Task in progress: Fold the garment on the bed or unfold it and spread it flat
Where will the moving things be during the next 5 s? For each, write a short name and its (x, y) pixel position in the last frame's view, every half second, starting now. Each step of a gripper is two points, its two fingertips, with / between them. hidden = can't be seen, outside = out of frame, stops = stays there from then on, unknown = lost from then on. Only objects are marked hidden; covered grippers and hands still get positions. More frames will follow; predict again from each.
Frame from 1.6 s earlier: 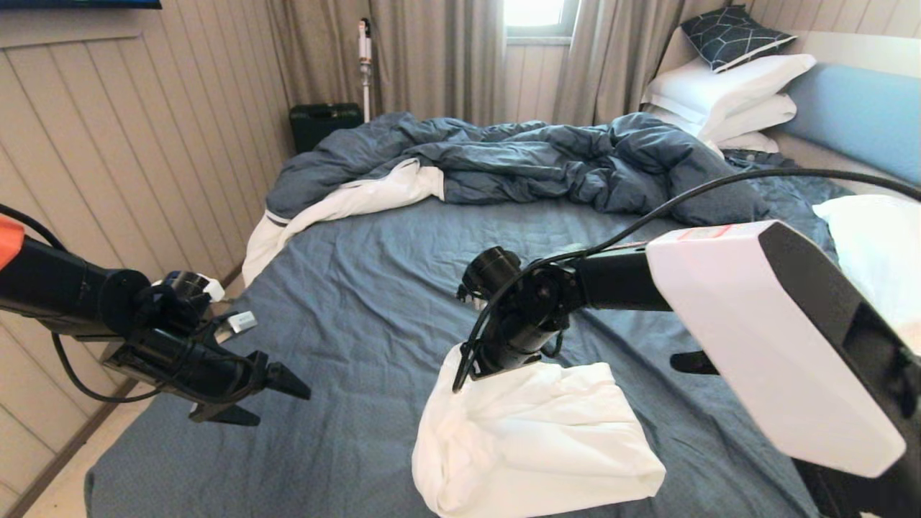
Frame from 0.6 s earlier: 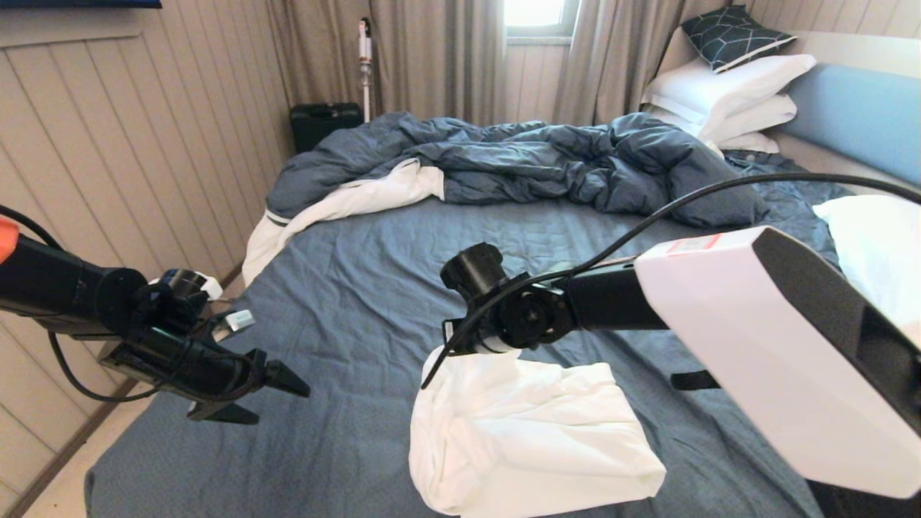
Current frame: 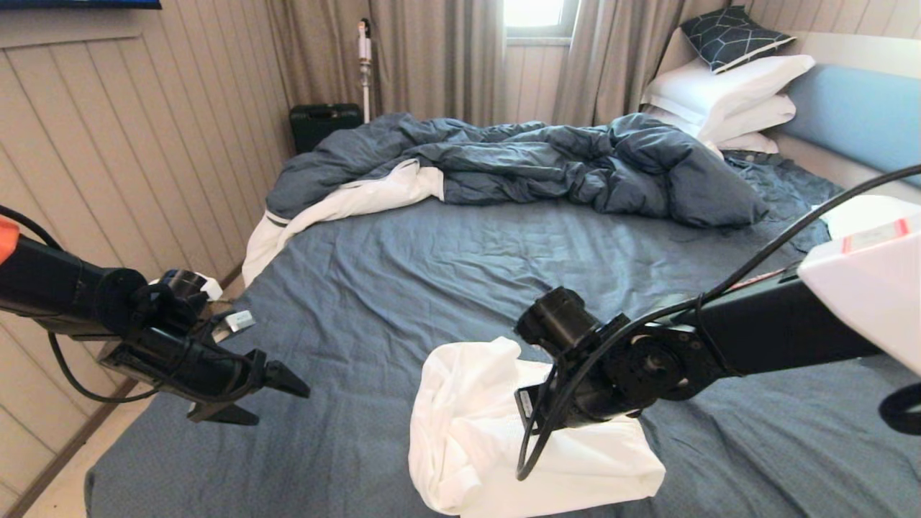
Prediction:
robot's left gripper: (253, 423)/(308, 396) (253, 423)/(308, 396) (255, 423)/(309, 395) (255, 420)/(309, 392) (283, 395)/(337, 370) (359, 370)/(422, 362) (399, 412)/(466, 437) (405, 381)/(434, 386) (463, 408)/(464, 408) (489, 434)/(491, 434) (476, 430)/(477, 431)
robot's right gripper: (538, 417)/(540, 417) (543, 461)/(545, 460) (585, 514)/(587, 513) (560, 433)/(562, 432) (552, 393)/(554, 393) (550, 399)/(552, 399) (562, 397)/(564, 396) (574, 398)/(576, 398) (572, 408)/(575, 407) (570, 418)/(572, 418) (591, 422)/(593, 422)

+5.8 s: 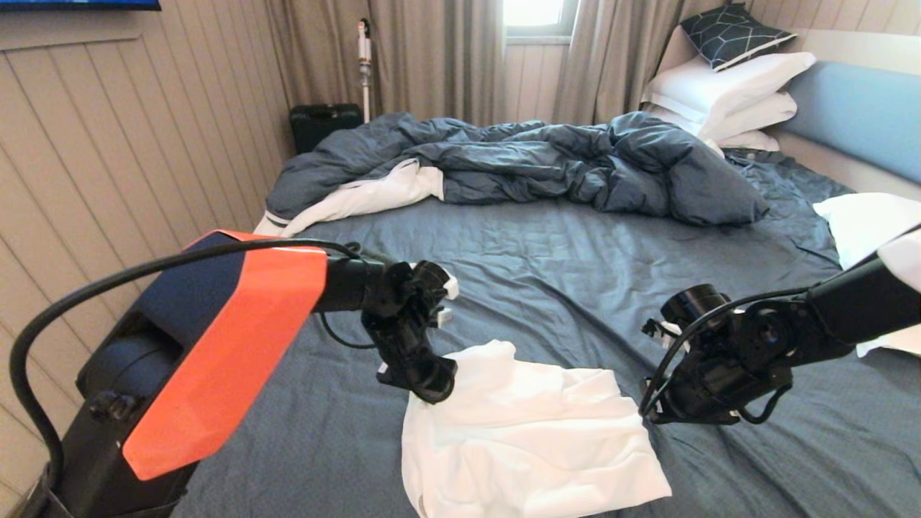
robot's left gripper: (429, 399)/(430, 399) (398, 375)/(400, 375) (444, 396)/(445, 396) (472, 449)/(473, 449) (485, 464)/(487, 464) (471, 486)/(473, 487) (462, 500)/(464, 500) (452, 483)/(454, 484) (431, 460)/(433, 460) (363, 412)/(364, 412) (126, 389)/(128, 389)
robot's right gripper: (651, 421)/(653, 421) (657, 409)/(659, 409) (608, 399)/(610, 399) (569, 431)/(571, 431) (565, 440)/(567, 440) (575, 441)/(577, 441) (606, 437)/(608, 437) (638, 432)/(640, 432) (646, 421)/(648, 421) (667, 391)/(669, 391) (763, 402)/(766, 403)

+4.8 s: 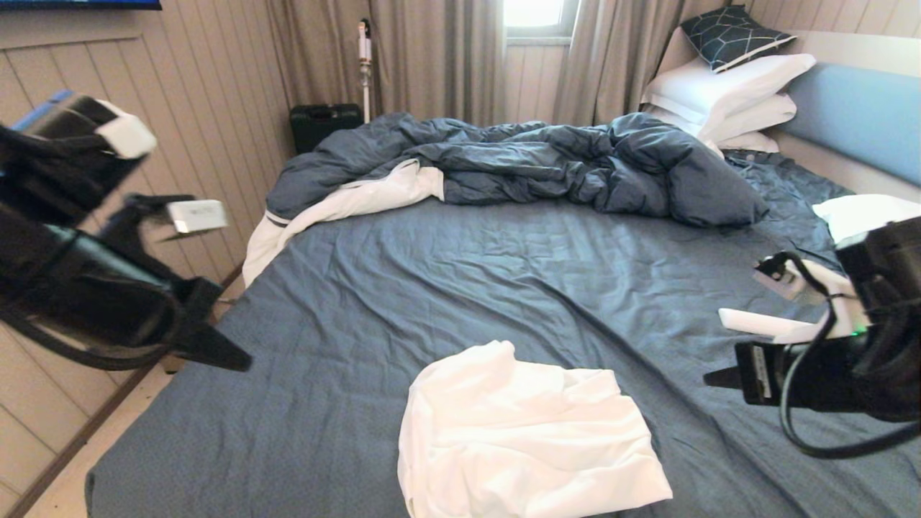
robot's left gripper: (237, 368)/(239, 368) outside outside outside outside outside outside outside outside stops
robot's right gripper: (706, 382)/(708, 382) (873, 509)/(876, 508) outside outside outside outside outside outside outside stops

